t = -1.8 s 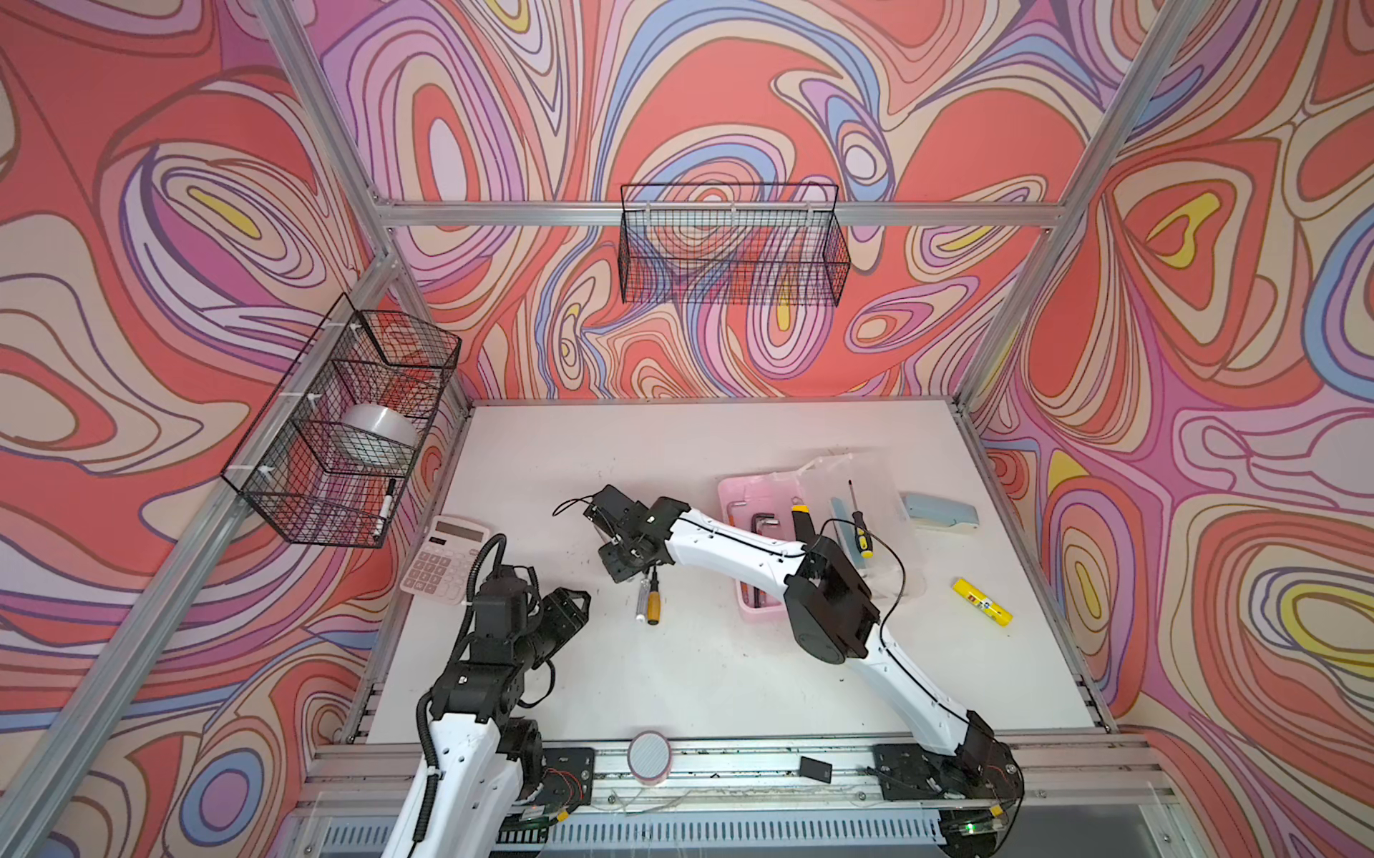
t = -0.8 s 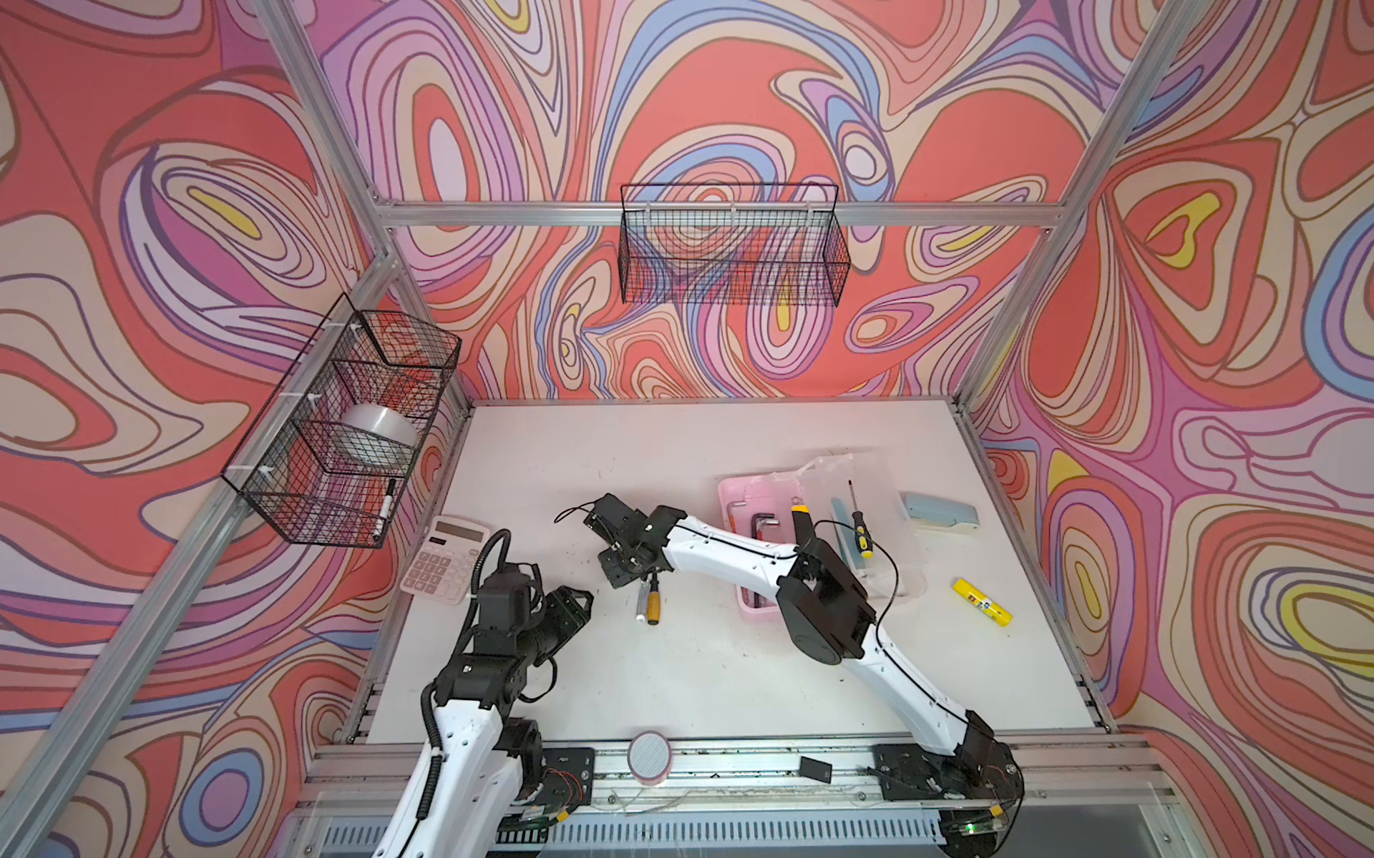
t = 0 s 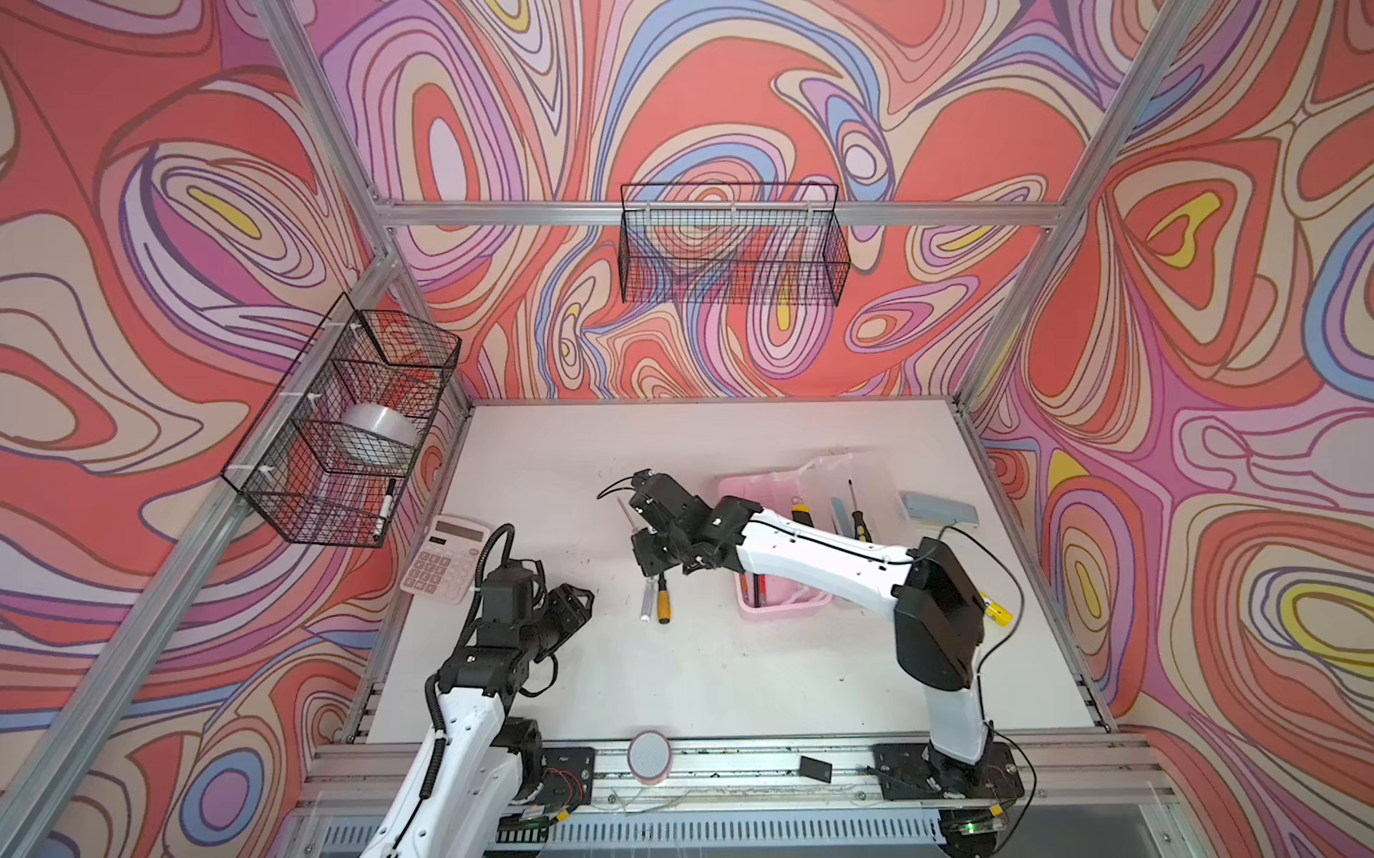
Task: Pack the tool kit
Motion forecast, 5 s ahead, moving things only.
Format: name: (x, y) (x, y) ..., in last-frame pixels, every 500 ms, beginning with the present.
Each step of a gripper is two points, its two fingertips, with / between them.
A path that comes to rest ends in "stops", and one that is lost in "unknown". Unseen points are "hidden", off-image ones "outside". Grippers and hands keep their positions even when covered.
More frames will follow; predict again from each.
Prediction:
thin grey metal tool: (638, 532) hidden hidden hidden (844, 534) (844, 534) (844, 534) (844, 534) (844, 534) (844, 534) hidden
robot's left gripper: (569, 616)/(590, 597) (574, 604)/(594, 585) (574, 595)/(595, 577) (574, 596)/(596, 578) (585, 583)/(610, 567) (583, 581)/(609, 566) (591, 605)/(616, 590) (593, 604)/(617, 590) (597, 606)/(621, 591) (602, 595)/(625, 581) (603, 586)/(626, 572)
robot's right gripper: (643, 549)/(649, 546) (823, 504)/(830, 504) (856, 540)/(863, 540) (848, 539)/(870, 539) (825, 509)/(847, 509) (689, 561)/(713, 554) (653, 593)/(670, 587) (650, 606)/(665, 601) (655, 606)/(665, 602) (660, 604)/(668, 600) (722, 535)/(732, 532)

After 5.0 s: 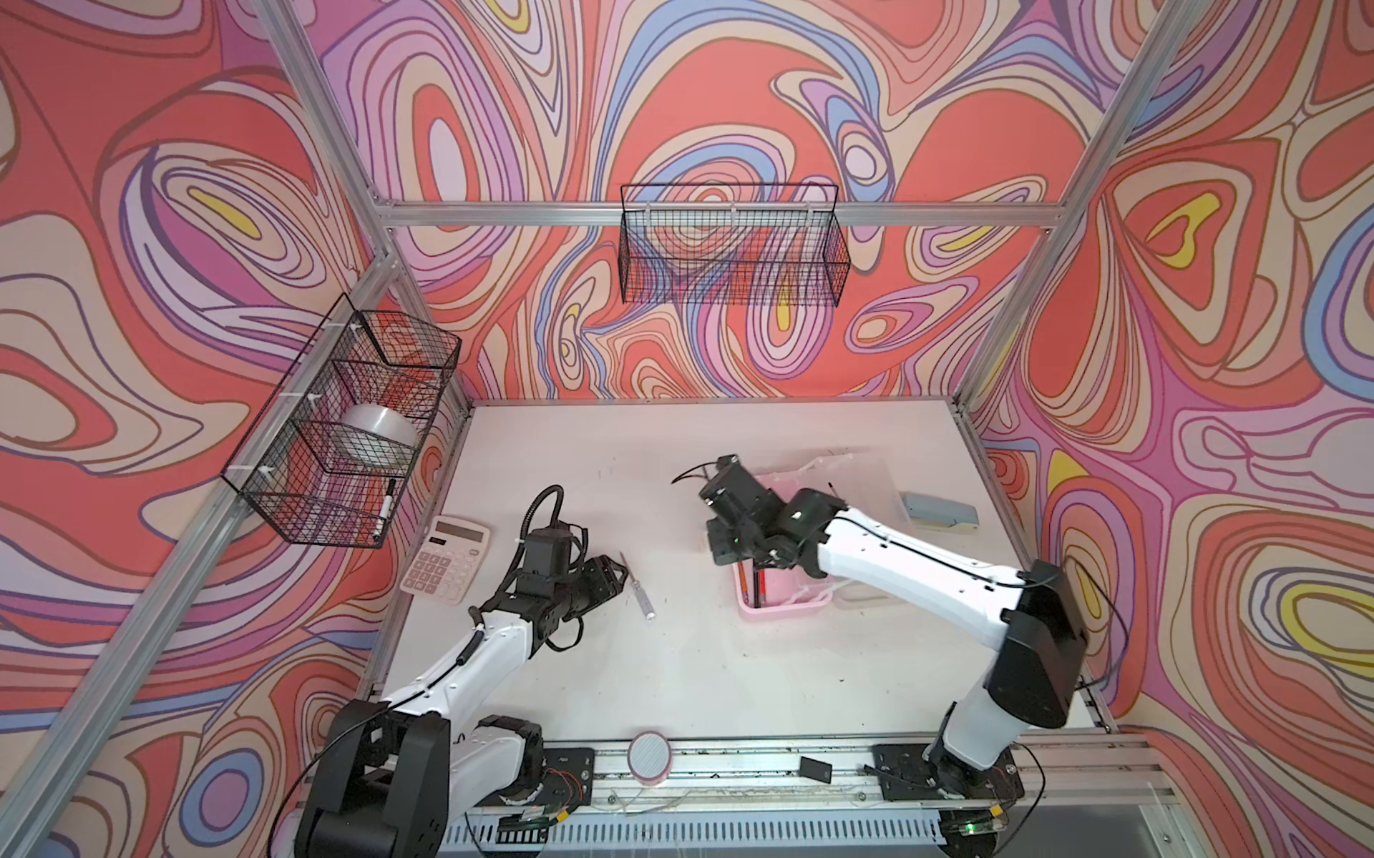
robot's right gripper: (722, 534)/(732, 532) (872, 523)/(883, 523) (894, 535)/(905, 534) (891, 536)/(902, 535) (886, 534)/(912, 532) (802, 480)/(829, 476) (666, 562)/(687, 551) (639, 595)/(657, 586) (635, 597)/(645, 592) stops

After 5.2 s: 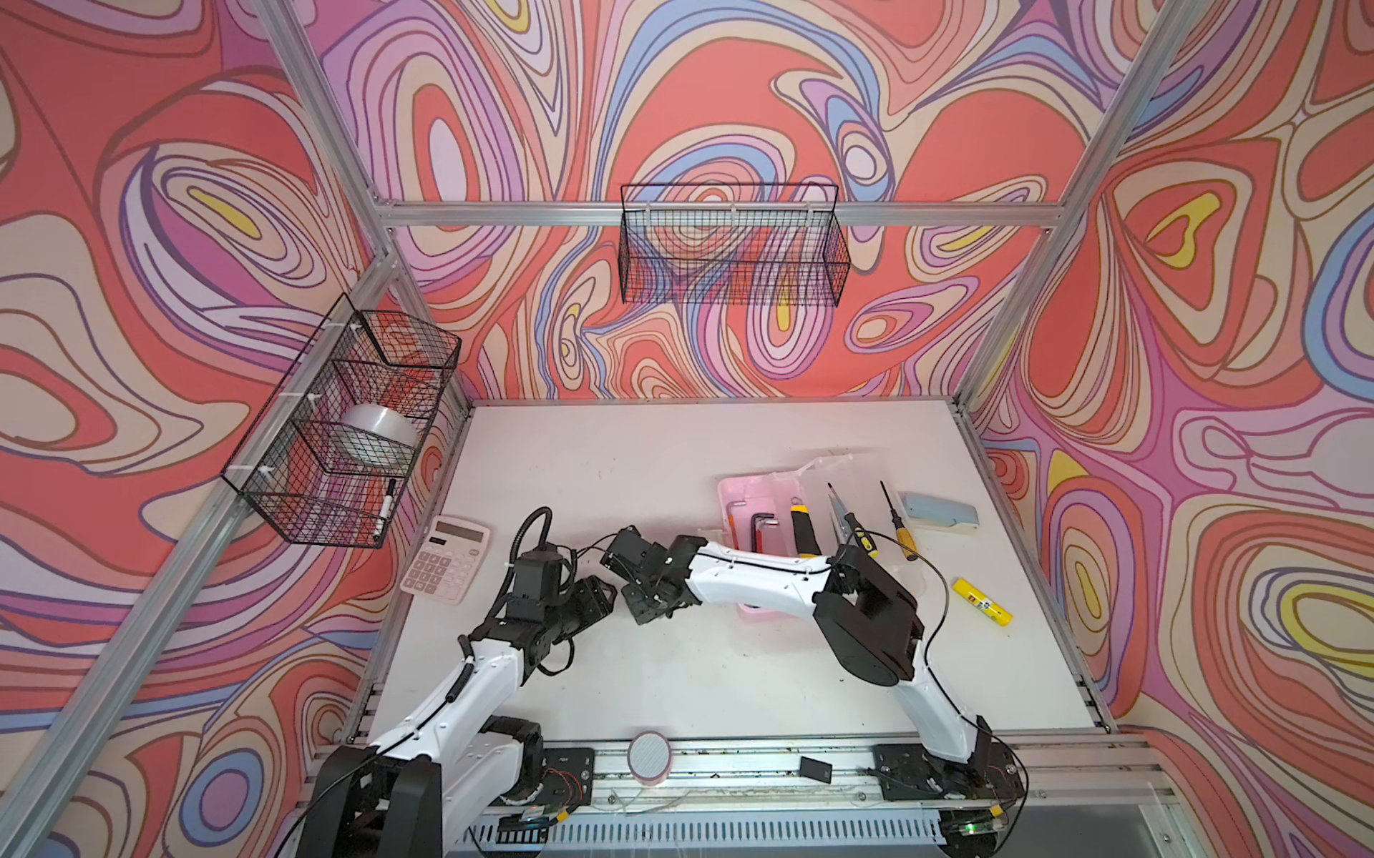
orange-handled screwdriver: (900, 523) hidden hidden hidden hidden (900, 523) (900, 523) (899, 526) (897, 529) (896, 533) (877, 560)
clear-handled screwdriver: hidden hidden (846, 534) (844, 536) (842, 538) (840, 540) (839, 541) (839, 541) (838, 543) (838, 544) (817, 558)
thin grey metal tool: (844, 534) hidden (844, 534) (844, 534) (844, 534) (844, 534) (844, 534) (843, 535) (843, 538) (842, 540) (821, 553)
robot's left gripper: (590, 606)/(614, 591) (594, 603)/(617, 588) (599, 591)/(622, 576) (602, 592)/(624, 577) (612, 582)/(634, 568) (633, 547)/(659, 536) (670, 514)/(699, 508) (699, 502)/(727, 501) (708, 496)/(732, 496) (719, 502)/(730, 502) (717, 496)/(718, 496)
robot's right gripper: (646, 600)/(652, 597) (766, 513)/(773, 512) (885, 526)/(892, 525) (887, 534)/(894, 533) (885, 532)/(907, 530) (886, 504)/(922, 512) (886, 523)/(916, 536) (886, 528)/(914, 540) (889, 532)/(916, 544) (894, 531)/(922, 543) (890, 544)/(917, 556)

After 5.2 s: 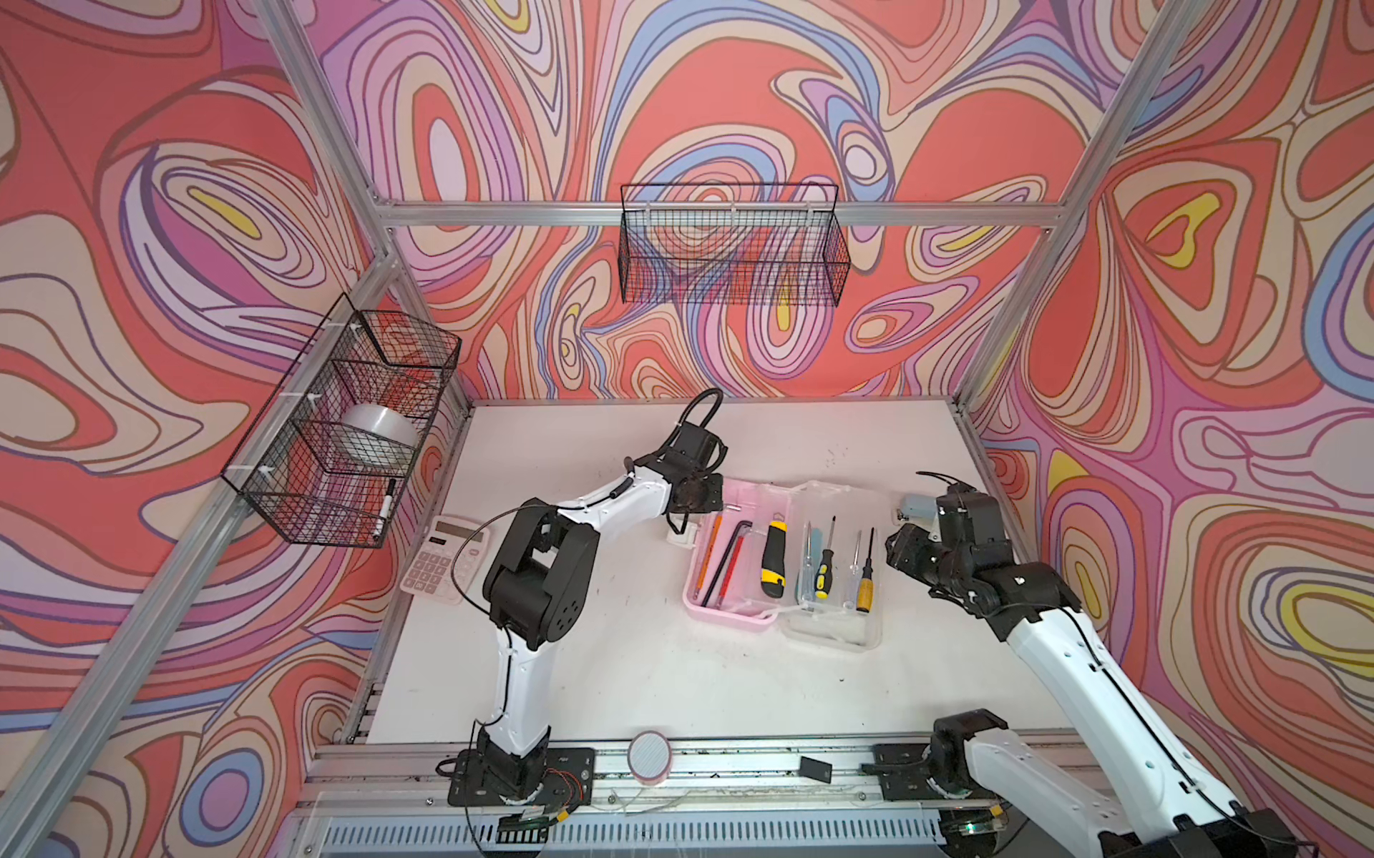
pink tool box with clear lid: (790, 560) (754, 536) (754, 536) (754, 535) (754, 535) (754, 533) (751, 532) (737, 533) (732, 538) (739, 543) (741, 547)
orange-handled screwdriver: (867, 573) (831, 532) (831, 532) (830, 531) (829, 530) (822, 526) (805, 523) (788, 526) hidden hidden hidden
clear-handled screwdriver: (807, 564) (775, 538) (775, 538) (774, 538) (773, 537) (766, 533) (749, 531) (732, 534) hidden hidden hidden
thin grey metal tool: (811, 560) (777, 536) (777, 536) (776, 535) (775, 535) (768, 531) (751, 529) (734, 532) hidden hidden hidden
robot's left gripper: (708, 498)/(710, 498) (664, 499)/(665, 499) (664, 499)/(665, 499) (664, 499)/(666, 499) (665, 499)/(666, 499) (673, 503)/(674, 503) (671, 504)/(673, 503) (667, 504)/(669, 503) (681, 509)/(683, 509) (680, 512)/(690, 508) (614, 483)/(658, 466)
robot's right gripper: (889, 541)/(916, 554) (866, 550)/(888, 561) (844, 578)/(863, 587) (842, 579)/(848, 582) (842, 578)/(844, 579) (862, 561)/(864, 561) (848, 539)/(849, 539) (810, 522)/(811, 522) (701, 545)/(719, 538) (694, 530)/(716, 523) (719, 512)/(740, 508)

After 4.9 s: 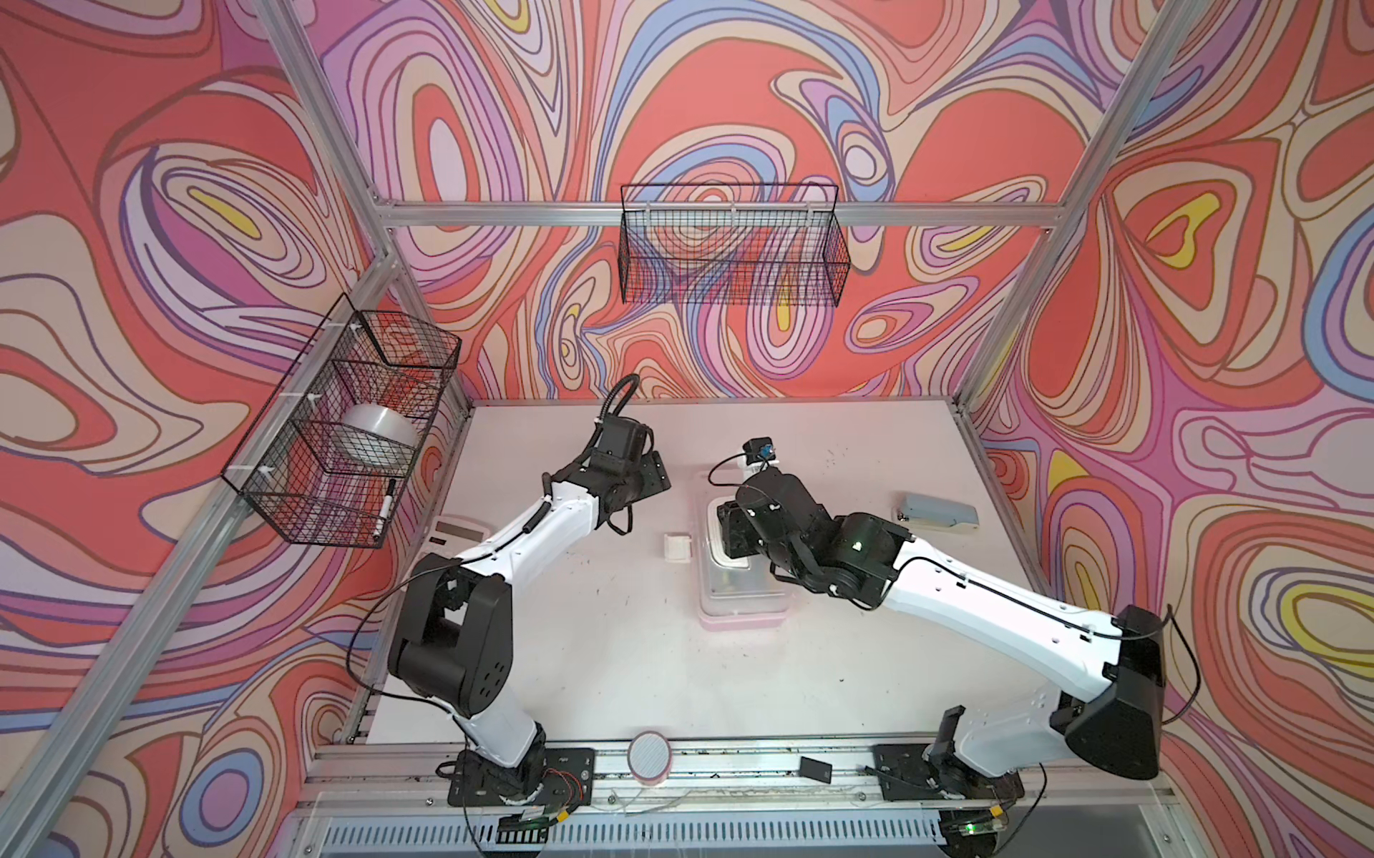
robot's left gripper: (625, 485)/(662, 471) (623, 528)/(656, 516) (648, 543)/(669, 534) (666, 547)/(675, 542) (673, 547)/(675, 546) (668, 547)/(681, 540) stops
robot's right gripper: (719, 510)/(741, 506) (711, 519)/(731, 515) (725, 528)/(743, 526) (732, 533)/(749, 531) stops

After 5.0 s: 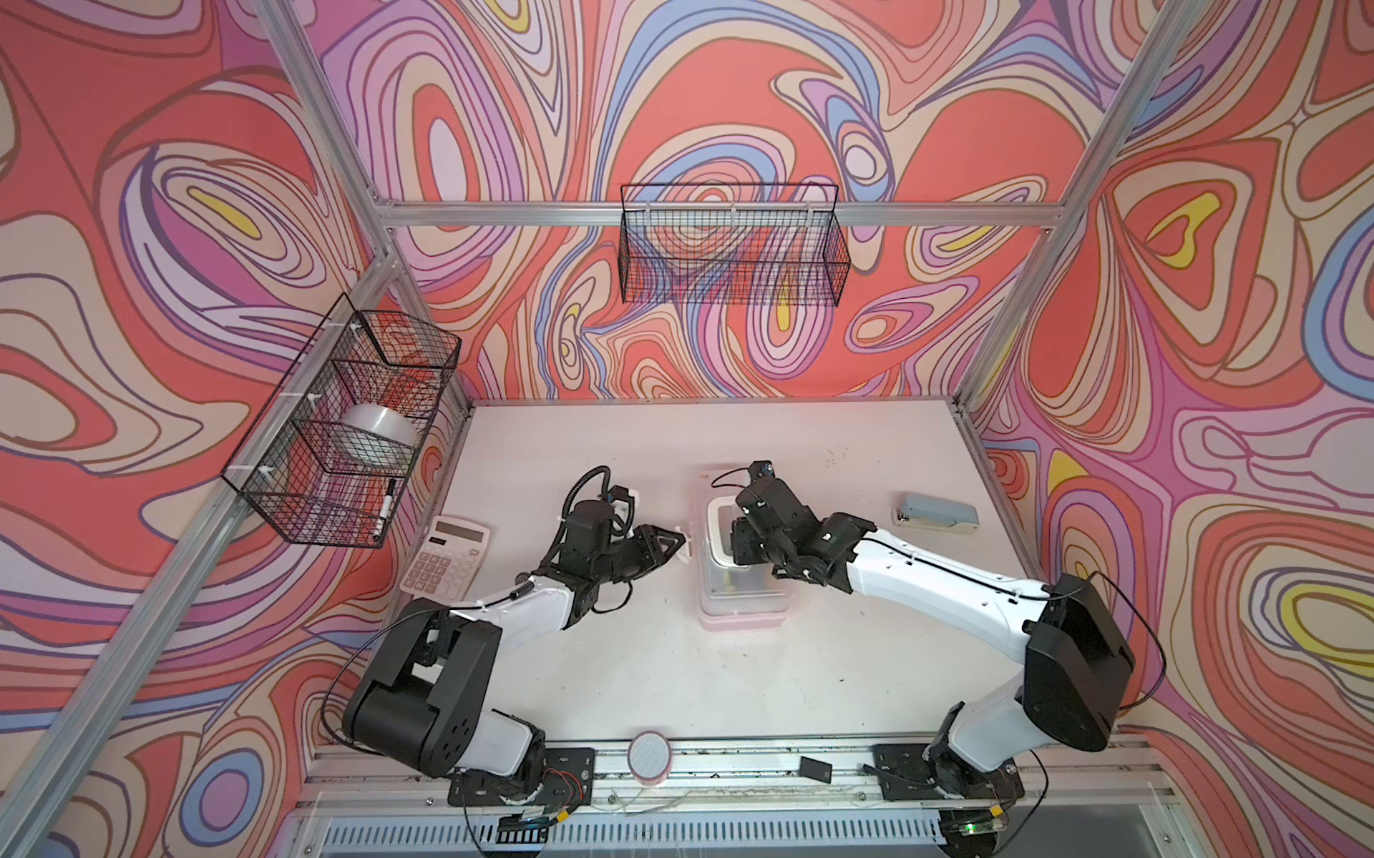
robot's left gripper: (676, 545)/(684, 540) (676, 542)/(684, 537) (680, 543)/(686, 539) (685, 544)/(690, 542) (688, 549)/(694, 545) (693, 552)/(699, 548) (689, 579)/(695, 574) (677, 551)/(685, 547) (693, 559)/(702, 556) (692, 561)/(701, 559) (688, 547)/(698, 545)
robot's right gripper: (735, 533)/(748, 532) (735, 533)/(748, 532) (735, 533)/(748, 532) (736, 531)/(749, 530) (736, 530)/(749, 529) (818, 516)/(832, 522) (807, 544)/(818, 550) (807, 547)/(819, 553) (799, 538)/(809, 543) stops

